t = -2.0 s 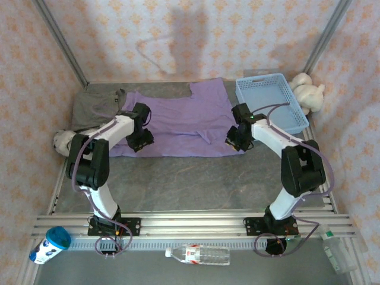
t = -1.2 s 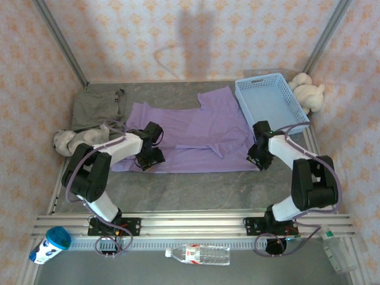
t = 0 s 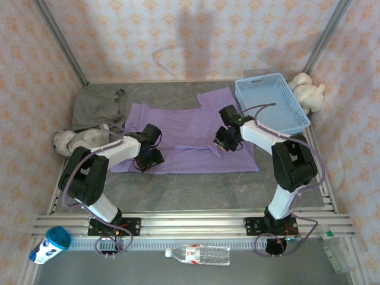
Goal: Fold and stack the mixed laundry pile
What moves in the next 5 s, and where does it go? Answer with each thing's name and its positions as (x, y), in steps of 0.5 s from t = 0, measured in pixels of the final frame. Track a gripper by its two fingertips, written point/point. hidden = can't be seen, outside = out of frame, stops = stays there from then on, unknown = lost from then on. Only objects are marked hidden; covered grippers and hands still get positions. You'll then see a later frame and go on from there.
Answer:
robot's left gripper: (149, 168)/(159, 163) (149, 168)/(159, 163) (148, 168)/(159, 163) (148, 168)/(159, 163) (148, 168)/(159, 163) (147, 170)/(157, 165) (142, 168)/(154, 163) (121, 169)/(133, 165) (126, 166)/(137, 162) (135, 169)/(144, 166) (131, 159)/(131, 159)
robot's right gripper: (217, 143)/(221, 146) (219, 153)/(219, 153) (216, 131)/(216, 131) (213, 120)/(221, 123) (233, 143)/(235, 144) (231, 122)/(234, 123) (233, 151)/(238, 152) (242, 165)/(246, 167) (251, 164)/(255, 167) stops

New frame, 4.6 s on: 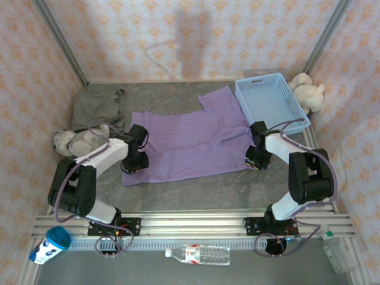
robot's left gripper: (137, 169)/(144, 167) (124, 154)/(126, 153) (122, 151)/(134, 148) (130, 180)/(137, 177) (117, 180)/(125, 176) (143, 164)/(151, 161) (147, 171)/(154, 169) stops
robot's right gripper: (251, 164)/(255, 167) (251, 164)/(255, 167) (250, 164)/(254, 167) (250, 165)/(254, 168) (247, 179)/(253, 182) (229, 140)/(237, 143) (216, 134)/(222, 137) (219, 135)/(219, 135) (217, 129)/(217, 130) (207, 129)/(214, 131) (205, 124)/(212, 126)

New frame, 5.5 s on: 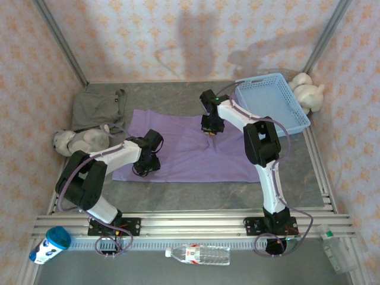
purple T-shirt: (193, 145) (192, 145) (192, 145) (191, 147) (188, 153) (186, 157) (186, 157) (186, 157) (186, 157) (186, 157) (185, 153)
robot's left gripper: (146, 172)/(154, 169) (146, 172)/(154, 169) (140, 171)/(152, 168) (139, 161)/(151, 158) (131, 175)/(144, 171) (125, 142)/(144, 133) (120, 129)/(139, 119) (115, 131)/(128, 121) (121, 127)/(130, 120) (131, 126)/(139, 121) (135, 124)/(135, 124)
robot's right gripper: (208, 132)/(210, 133) (205, 130)/(205, 130) (207, 136)/(216, 138) (218, 154)/(230, 157) (209, 167)/(223, 168) (214, 116)/(229, 121) (217, 104)/(230, 107) (227, 108)/(227, 108) (234, 106)/(234, 106) stops

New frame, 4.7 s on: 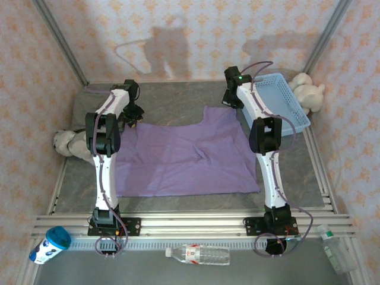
purple T-shirt: (186, 157) (184, 150) (181, 147) (180, 158) (179, 161) (179, 161) (180, 161) (182, 161) (183, 161) (182, 160) (181, 158)
robot's left gripper: (133, 126)/(137, 123) (132, 121)/(132, 121) (121, 121)/(121, 121) (118, 148)/(123, 146) (121, 152)/(133, 147) (128, 159)/(140, 154) (129, 163)/(140, 158) (130, 163)/(141, 158) (161, 171)/(161, 171) (158, 178)/(158, 178) (154, 178)/(154, 178)
robot's right gripper: (233, 106)/(233, 106) (237, 101)/(237, 101) (241, 98)/(241, 98) (246, 130)/(249, 132) (226, 129)/(237, 132) (215, 139)/(220, 140) (223, 149)/(223, 149) (215, 146)/(223, 150) (233, 133)/(240, 136) (234, 128)/(238, 129) (241, 118)/(241, 118)

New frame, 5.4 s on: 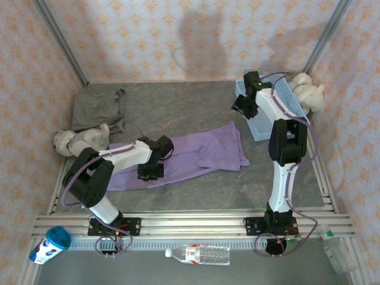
purple T-shirt: (178, 158) (178, 158) (178, 158) (178, 158) (178, 159) (178, 159) (178, 159) (178, 159) (171, 157) (185, 156) (191, 152)
robot's left gripper: (151, 179)/(151, 179) (160, 160)/(161, 160) (165, 169)/(167, 169) (165, 169)/(166, 169) (165, 169)/(166, 169) (165, 169)/(166, 169) (165, 169)/(166, 169) (160, 152)/(162, 152) (160, 156)/(160, 156) (176, 151)/(176, 151) (169, 154)/(169, 154)
robot's right gripper: (235, 111)/(243, 116) (234, 146)/(242, 149) (237, 155)/(239, 156) (239, 153)/(240, 154) (239, 160)/(241, 161) (239, 153)/(239, 153) (240, 153)/(247, 156) (224, 158)/(232, 162) (220, 143)/(226, 148) (214, 105)/(220, 110) (205, 117)/(213, 122)

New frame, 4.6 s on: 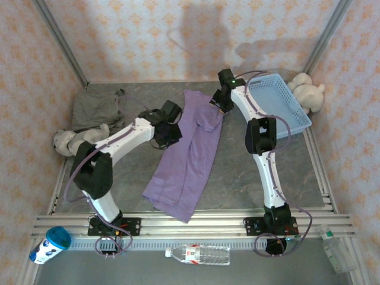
purple T-shirt: (188, 156) (191, 151) (194, 146) (198, 144) (198, 144) (195, 141) (195, 142) (195, 142) (194, 142) (192, 143) (190, 143)
robot's left gripper: (175, 142)/(175, 142) (169, 159)/(169, 159) (175, 173)/(175, 173) (185, 133)/(185, 133) (181, 118)/(181, 118) (180, 116)/(180, 116) (181, 116)/(181, 116) (181, 116)/(181, 116) (181, 117)/(181, 117) (181, 117)/(181, 117) (177, 116)/(190, 110)
robot's right gripper: (213, 105)/(220, 110) (203, 123)/(211, 127) (199, 110)/(205, 115) (205, 113)/(213, 117) (188, 163)/(198, 164) (167, 188)/(173, 187) (166, 192)/(167, 192) (165, 194)/(171, 192) (171, 191)/(171, 191) (166, 197)/(166, 197) (173, 193)/(189, 191)

